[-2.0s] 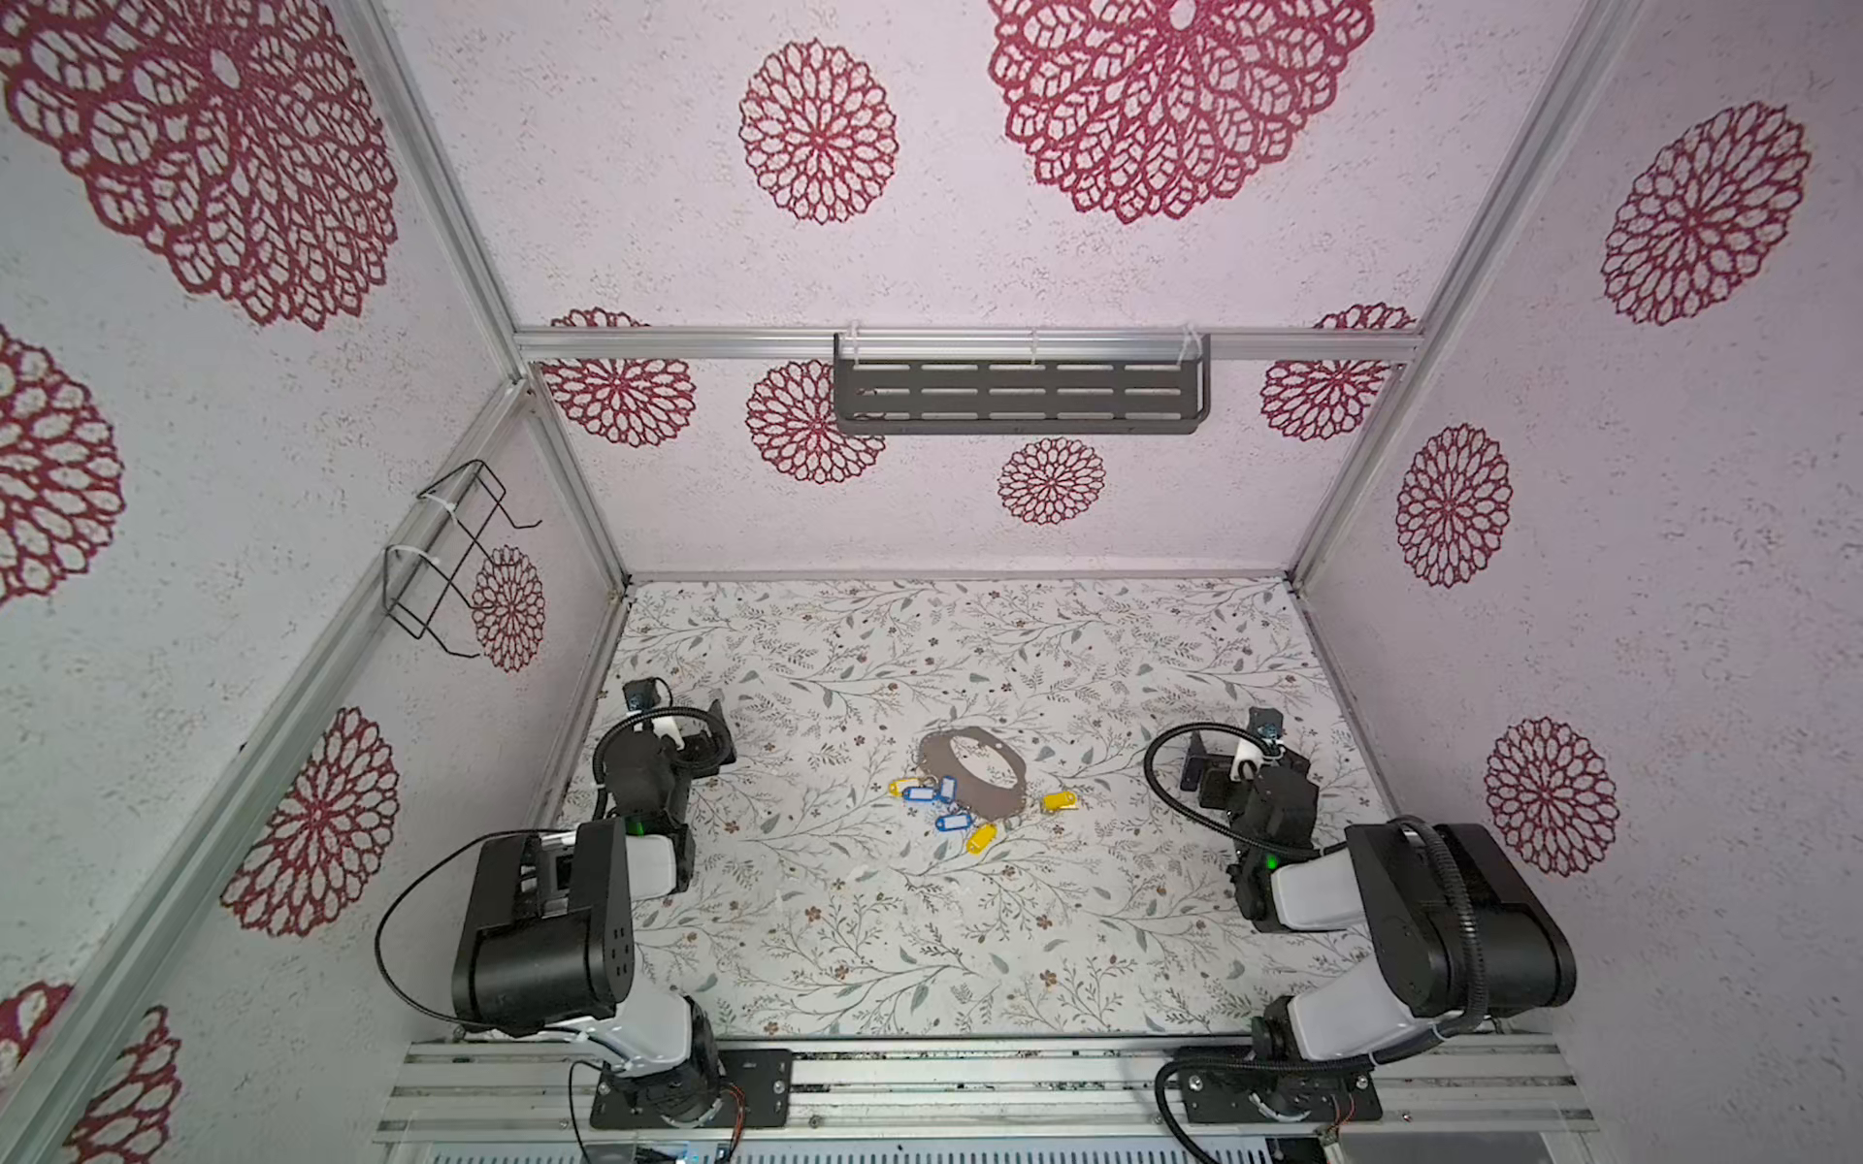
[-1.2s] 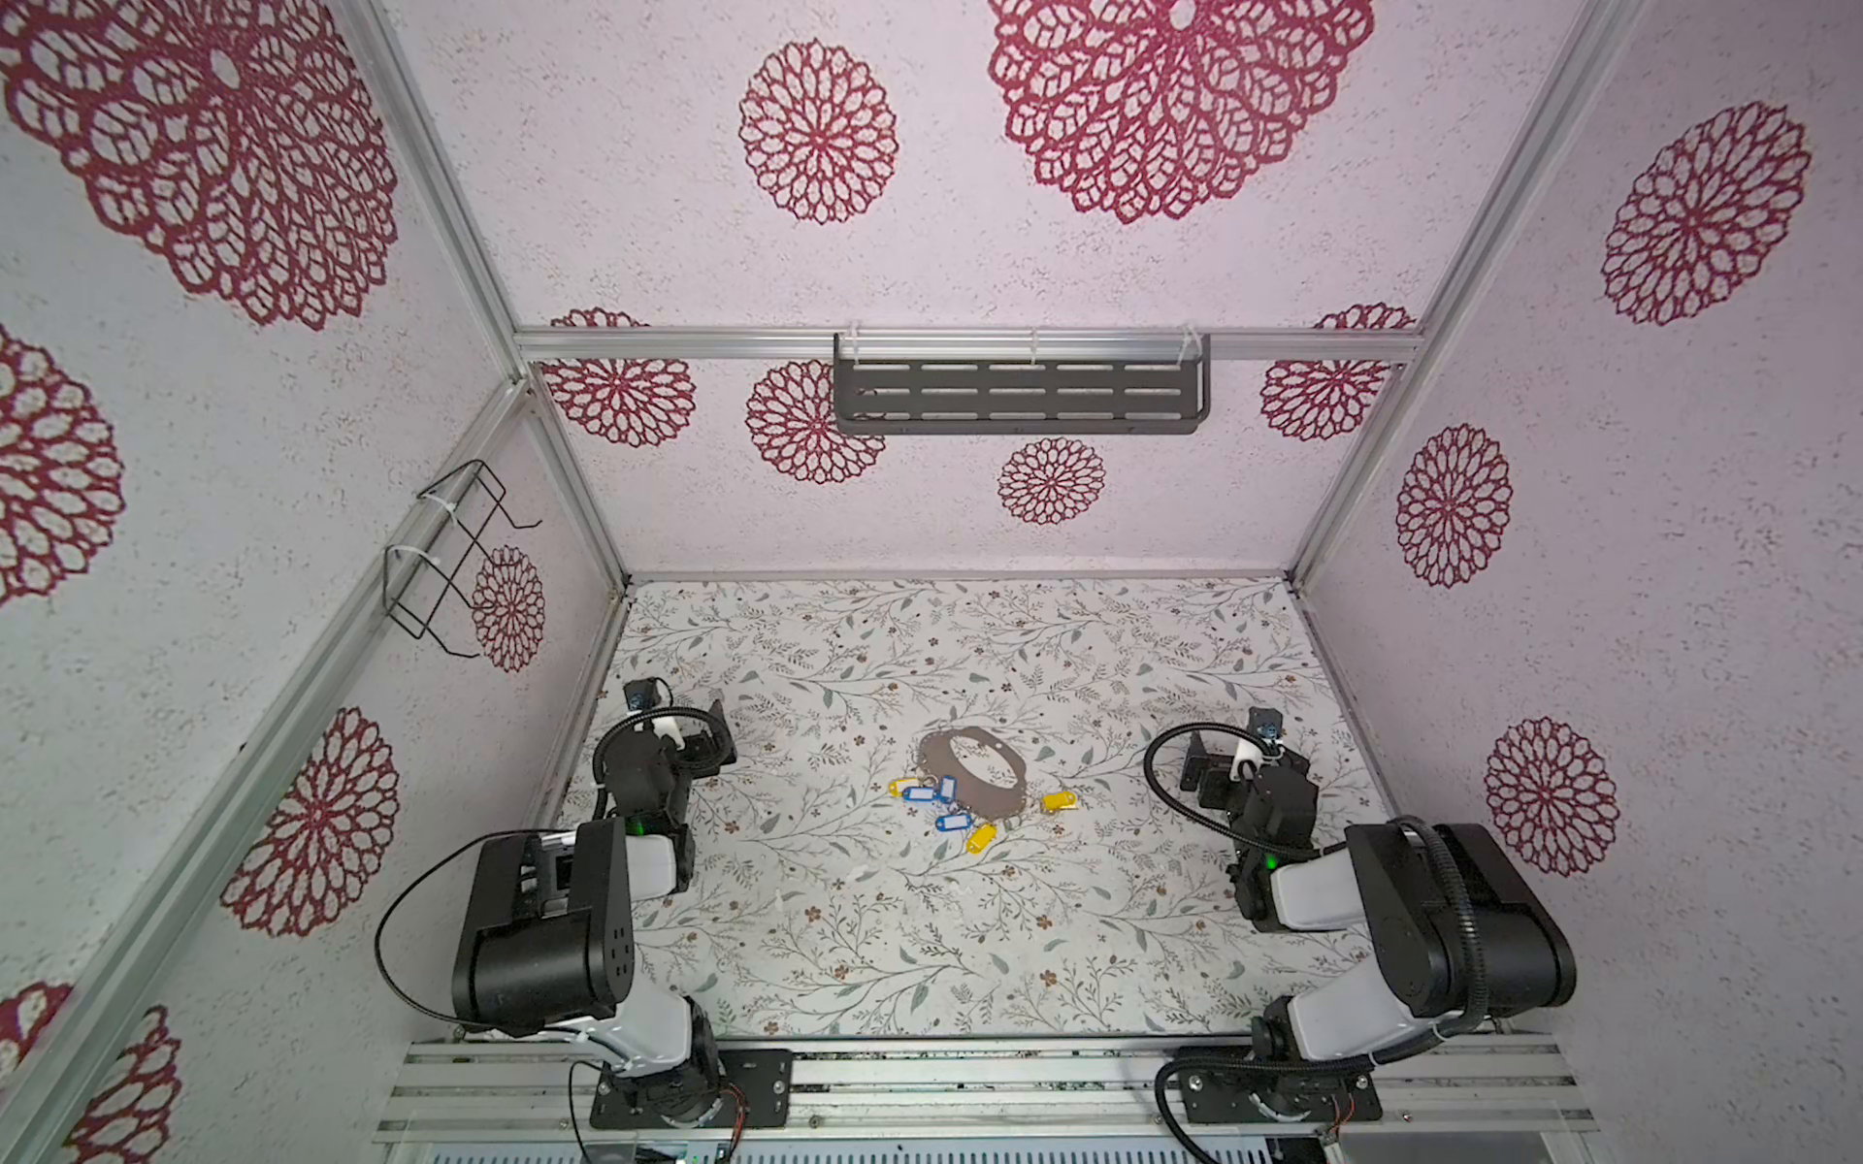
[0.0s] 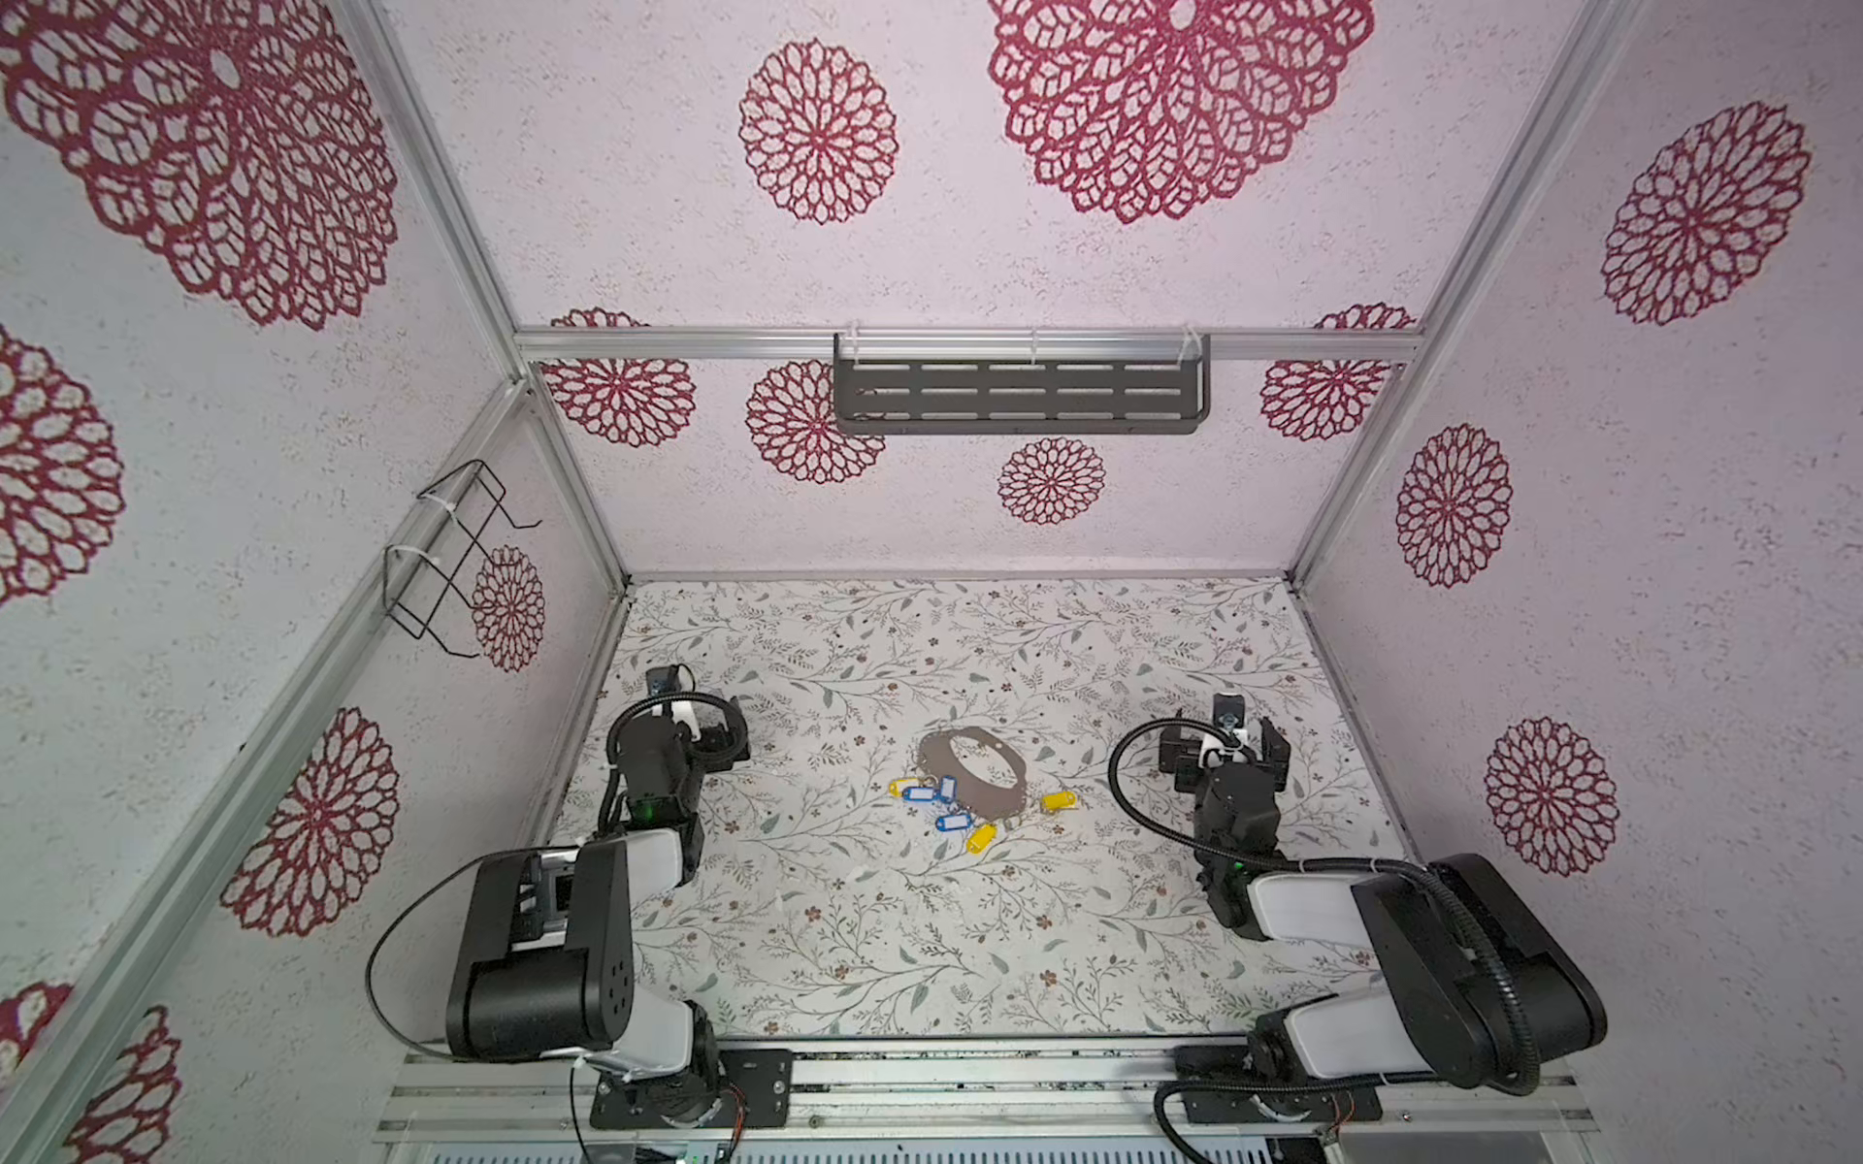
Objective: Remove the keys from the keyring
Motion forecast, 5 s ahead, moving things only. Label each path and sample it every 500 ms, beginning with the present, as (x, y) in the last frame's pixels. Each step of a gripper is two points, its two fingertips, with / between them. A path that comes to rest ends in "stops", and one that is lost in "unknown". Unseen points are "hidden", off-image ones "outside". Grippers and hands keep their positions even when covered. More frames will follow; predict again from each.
robot's left gripper: (666, 711)/(735, 703) (666, 692)/(739, 681) (751, 653)/(822, 652) (758, 641)/(821, 625) (819, 631)/(891, 635) (908, 658)/(973, 685) (994, 760)/(1015, 788) (1014, 797)/(1022, 810) (1020, 802)/(1026, 812) (1018, 809)/(1018, 809) (1005, 717)/(1005, 717)
robot's right gripper: (1181, 717)/(1261, 723) (1069, 655)/(1149, 649) (1060, 768)/(1130, 763) (1069, 751)/(1140, 752) (1104, 747)/(1178, 757) (1150, 758)/(1224, 783) (1160, 753)/(1231, 783) (1163, 756)/(1232, 788) (1162, 756)/(1231, 787) (1160, 756)/(1229, 787) (1181, 750)/(1249, 786)

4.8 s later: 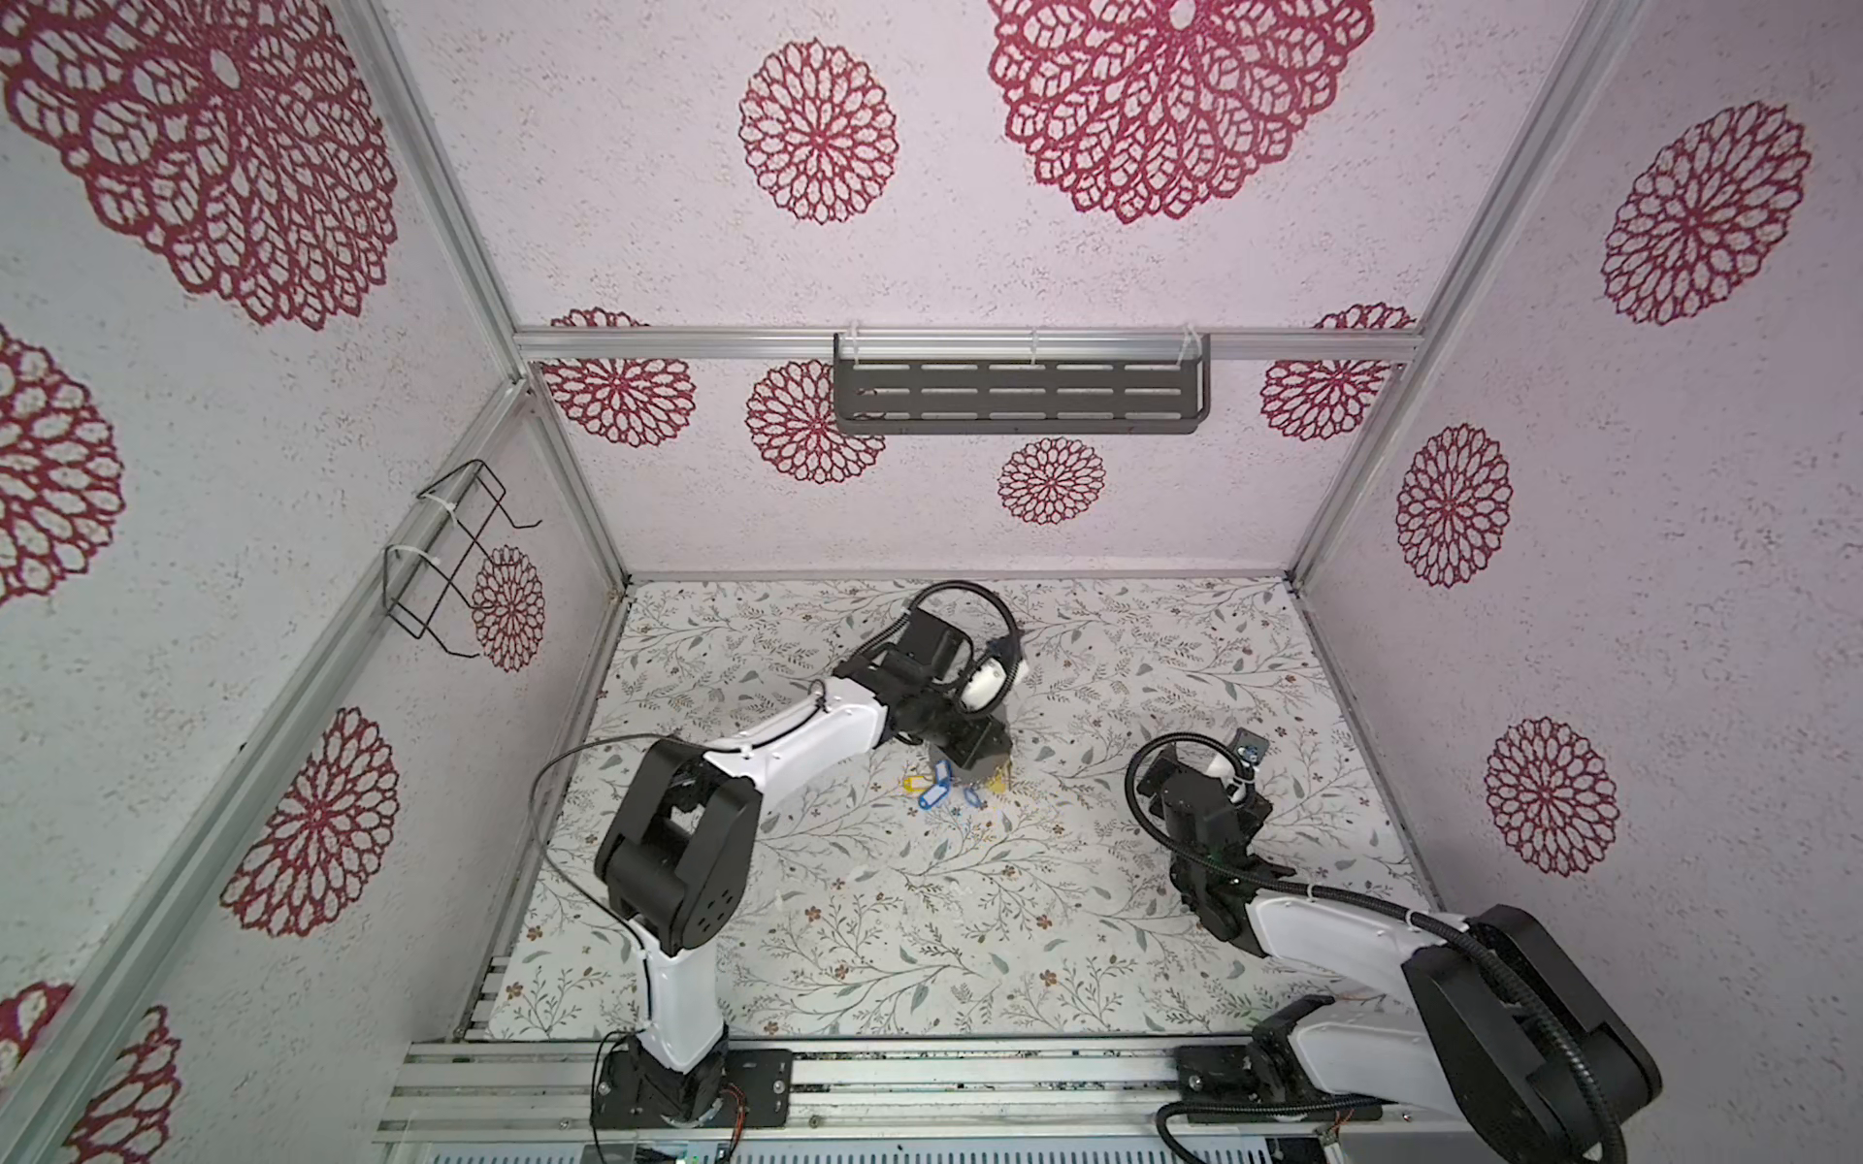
grey keyring plate with blue and yellow tagged keys: (967, 757) (998, 749) (1030, 742) (1037, 741) (1033, 732) (1025, 698) (1026, 673) (1037, 660) (1039, 690) (1030, 685) (1028, 666)
robot's left gripper: (1010, 751)/(1011, 751) (1027, 706)/(1027, 706) (1029, 681)/(1029, 681) (1025, 685)/(1025, 685) (1033, 691)/(1033, 691) (1031, 630)/(1031, 630) (1038, 619)/(1038, 619) stops
robot's right gripper: (1170, 749)/(1239, 784) (1183, 749)/(1250, 785) (1150, 741)/(1214, 763) (1115, 718)/(1173, 736) (1105, 693)/(1114, 696) (1076, 590)/(1079, 595) (1072, 566)/(1080, 583) (1063, 594)/(1064, 597) (1055, 584)/(1056, 591) (1039, 576)/(1042, 587) (1029, 589)/(1033, 595)

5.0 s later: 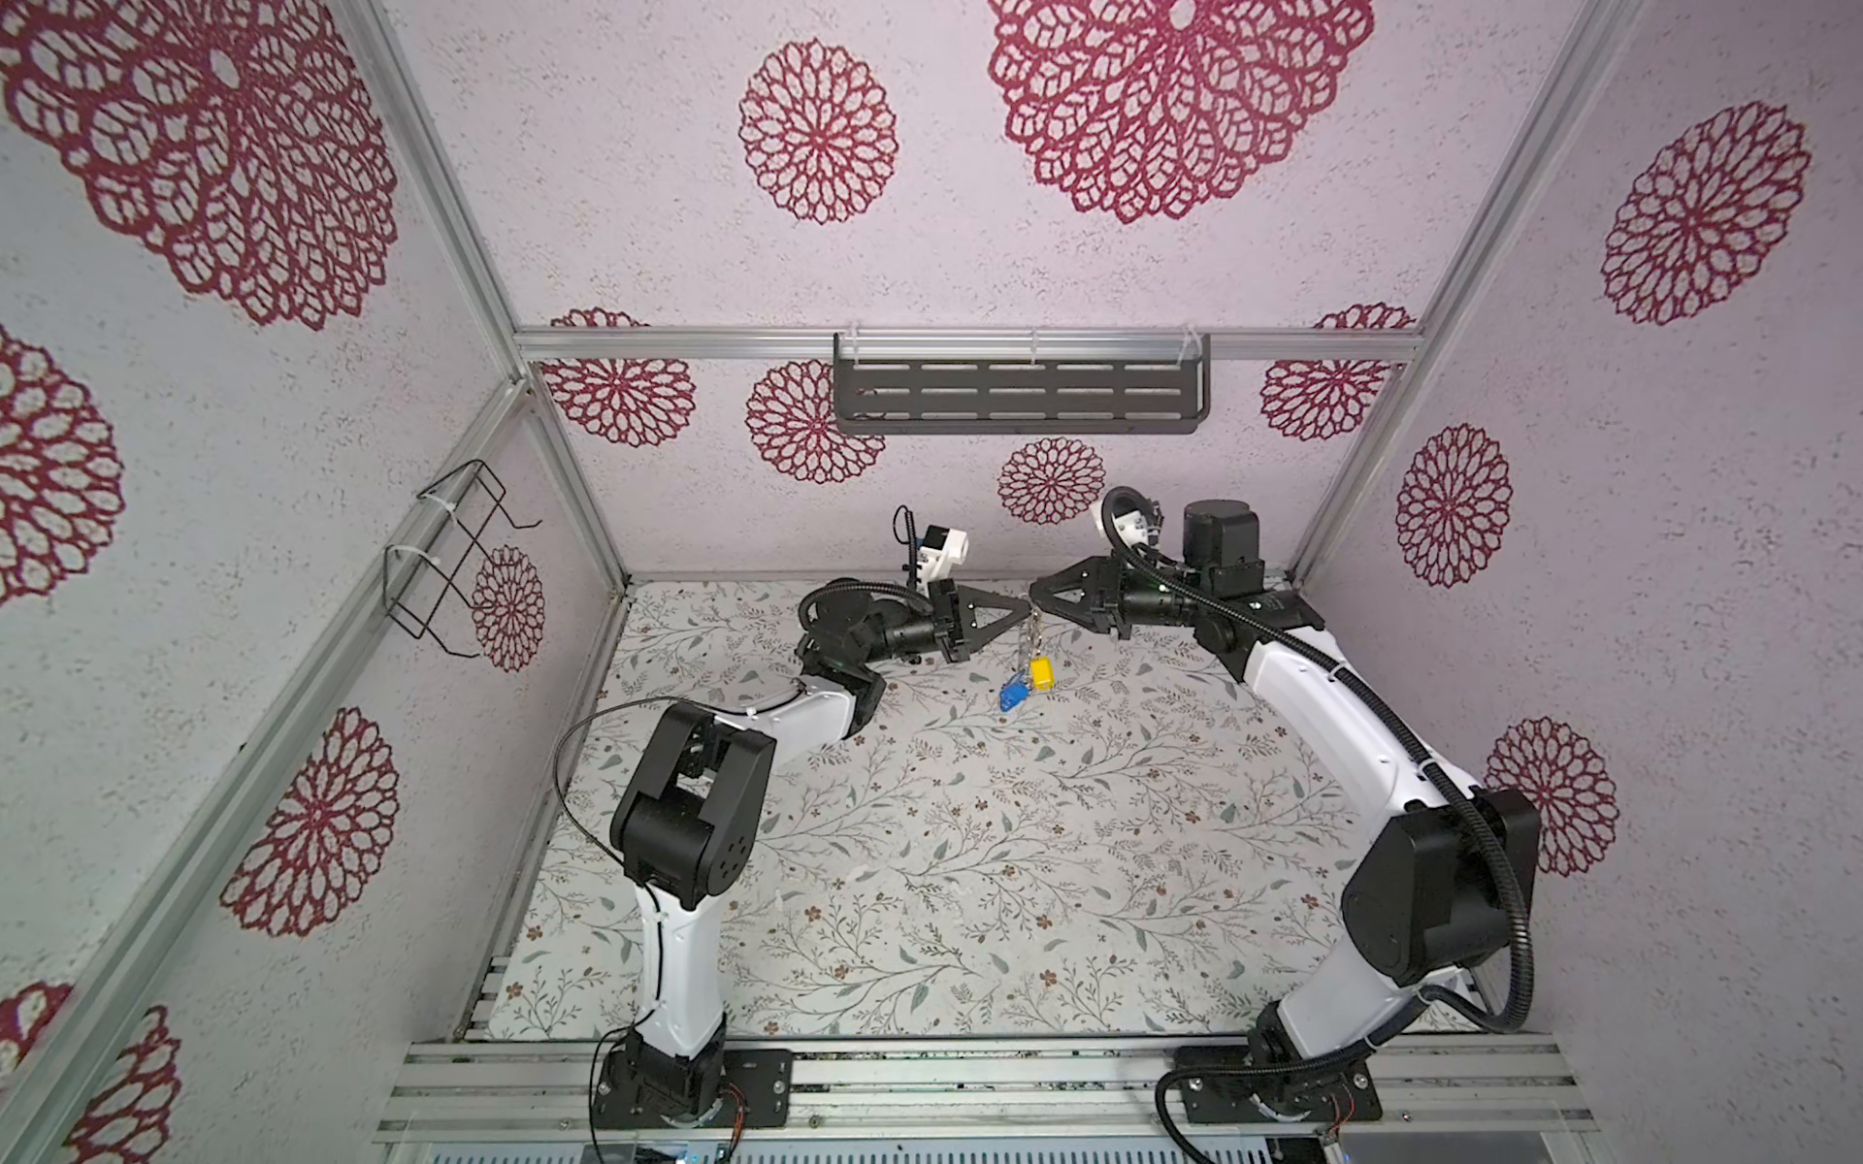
grey keyring plate with blue and yellow tagged keys: (1028, 666) (1034, 685) (1040, 704) (1039, 736) (1033, 743) (1026, 746) (1020, 736) (1013, 726) stops
robot's left gripper: (1028, 608)/(1028, 608) (1029, 608)/(1029, 608) (1030, 612)/(1030, 612) (1029, 683)/(1029, 683) (1026, 695)/(1028, 692) (1027, 695)/(1027, 694) (1027, 693)/(1027, 693) (1009, 683)/(1010, 683) stops
robot's right gripper: (1029, 589)/(1033, 595) (1026, 593)/(1028, 596) (1024, 599)/(1028, 604) (1027, 672)/(1028, 673) (1030, 684)/(1031, 685) (1035, 686)/(1036, 687) (1038, 691)/(1043, 694) (1046, 688)/(1053, 692) (1038, 670)/(1042, 670) (1026, 662)/(1029, 662) (1014, 664)/(1015, 665)

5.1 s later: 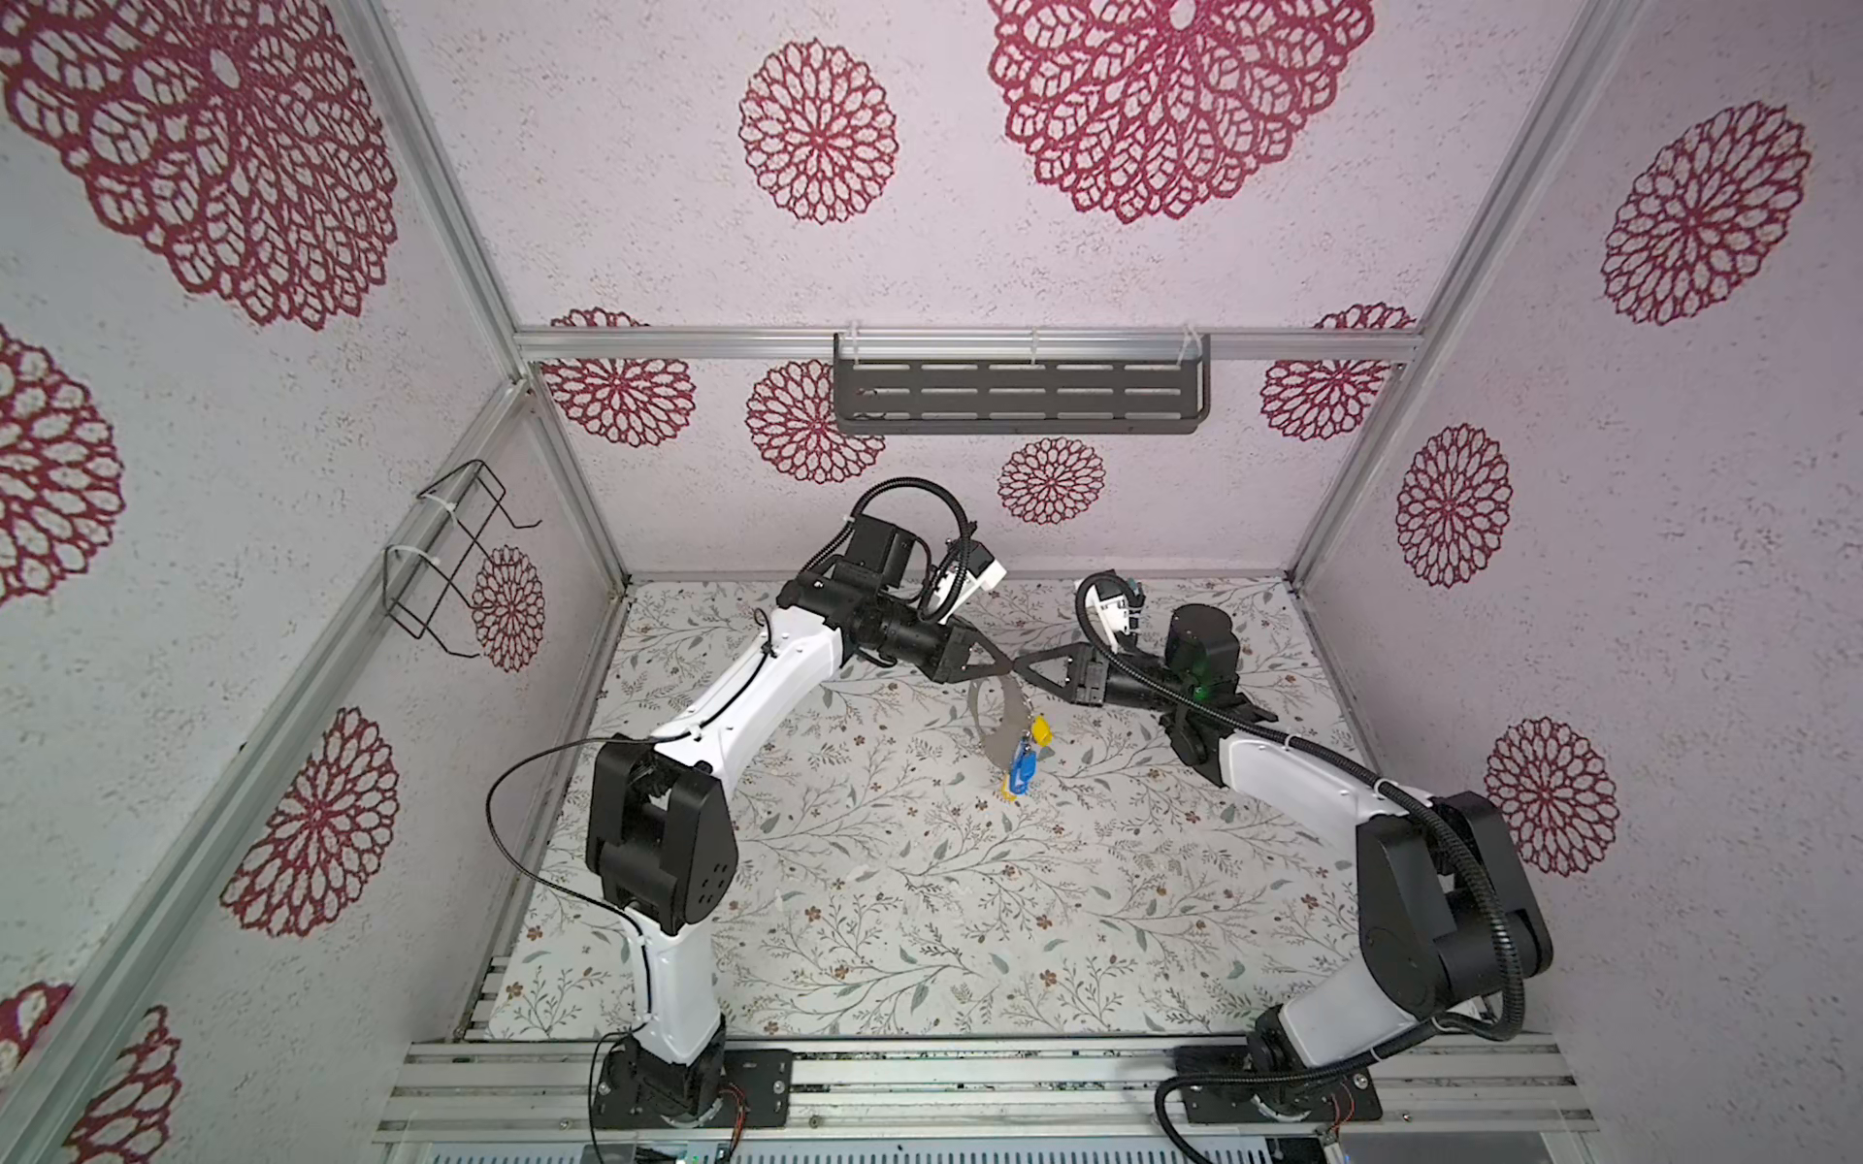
grey keyring plate with blue and yellow tagged keys: (1007, 725) (1004, 722) (969, 719) (968, 717) (968, 708) (968, 693) (967, 693) (969, 695) (968, 702) (975, 694) (1031, 686)
robot's left gripper: (1011, 668)/(1011, 668) (1011, 664)/(1011, 664) (1010, 663)/(1010, 664) (994, 645)/(1010, 653) (875, 584)/(912, 579) (975, 635)/(986, 625) (997, 631)/(1008, 622) (1003, 633)/(1014, 624) (1002, 636)/(1009, 631) stops

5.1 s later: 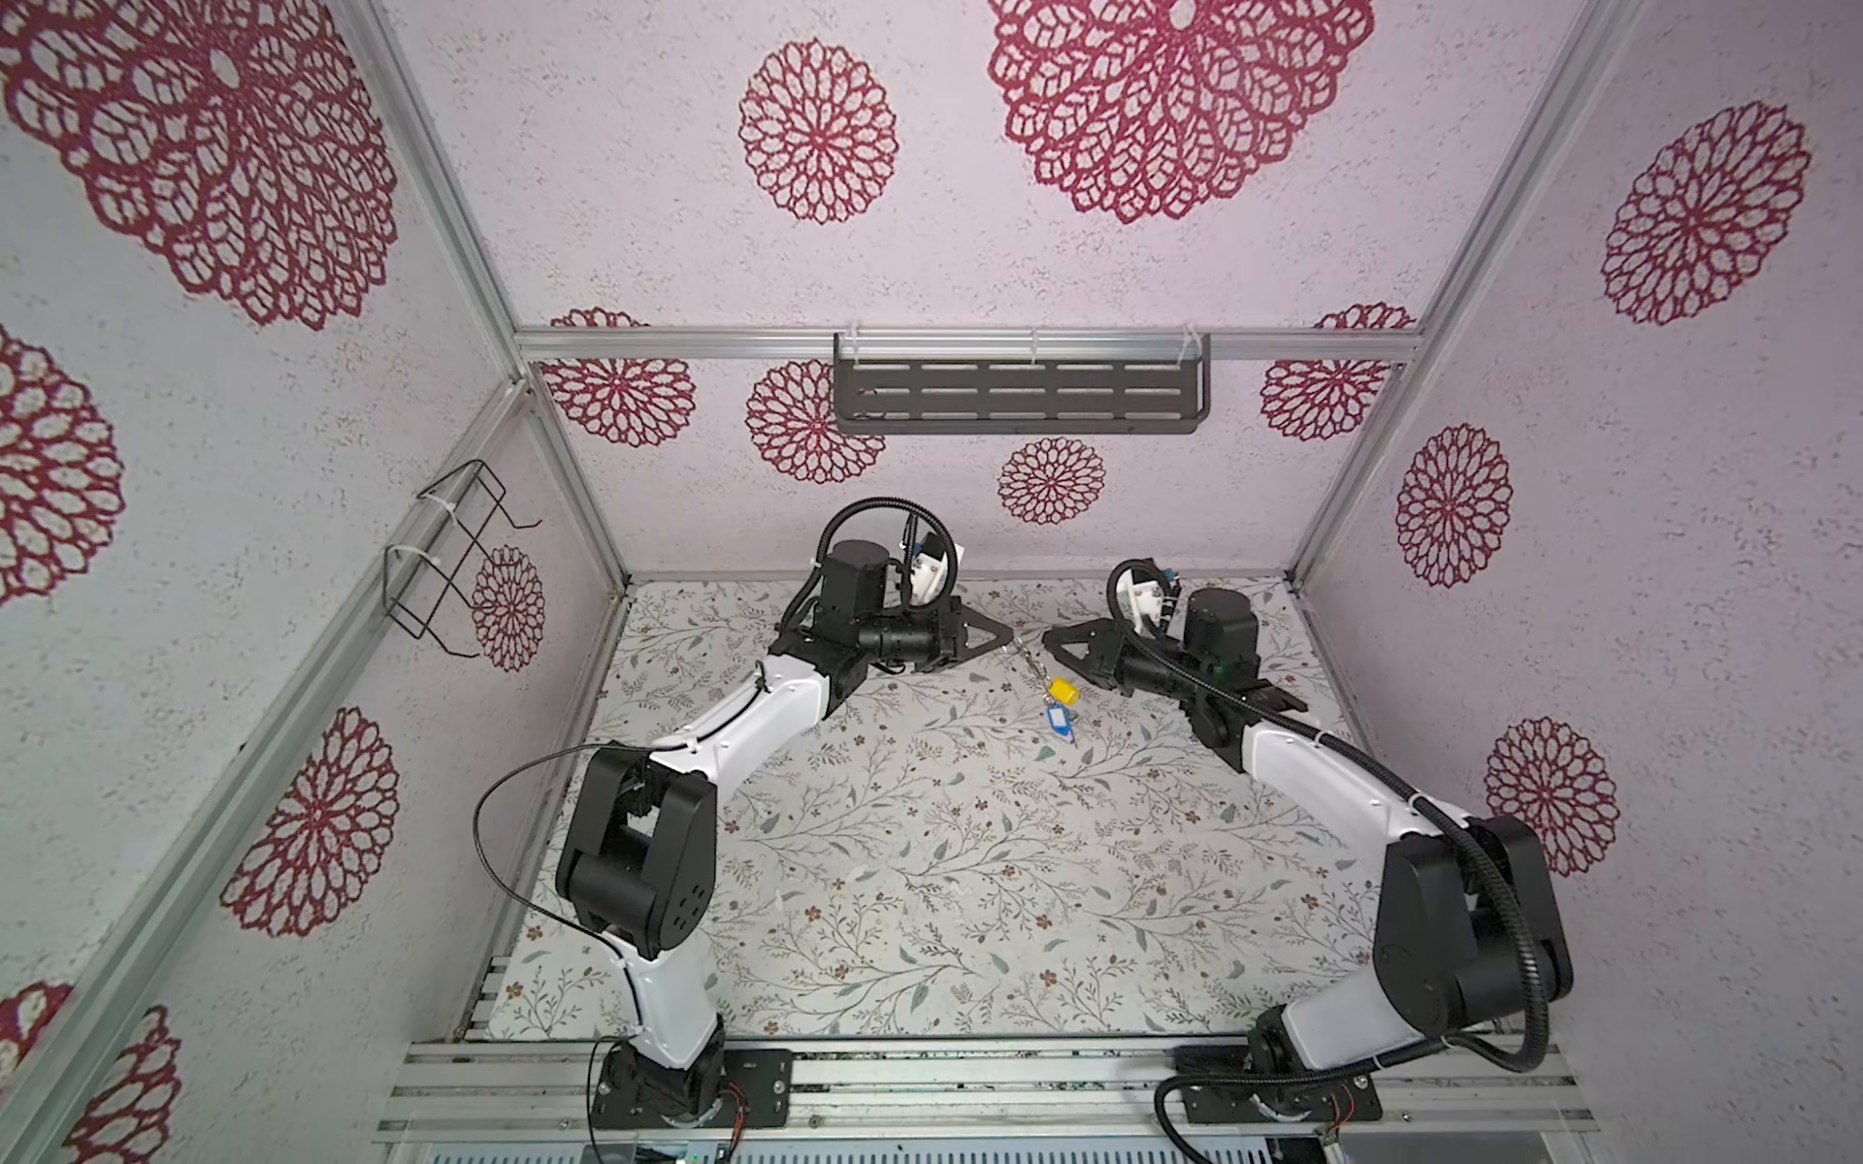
grey keyring plate with blue and yellow tagged keys: (1042, 684) (988, 704) (993, 701) (1019, 710) (1022, 701) (1001, 725) (993, 693) (1017, 685) (1004, 690) (1010, 693) (1019, 710)
robot's right gripper: (1044, 637)/(1049, 642) (1032, 636)/(1036, 639) (1014, 636)/(1015, 637) (1013, 647)/(1014, 648) (1014, 642)/(1014, 643) (1015, 663)/(1015, 663) (1029, 640)/(1029, 640) (1033, 628)/(1033, 629) (1029, 630)/(1029, 631) (1028, 637)/(1028, 638) (1065, 637)/(1067, 642)

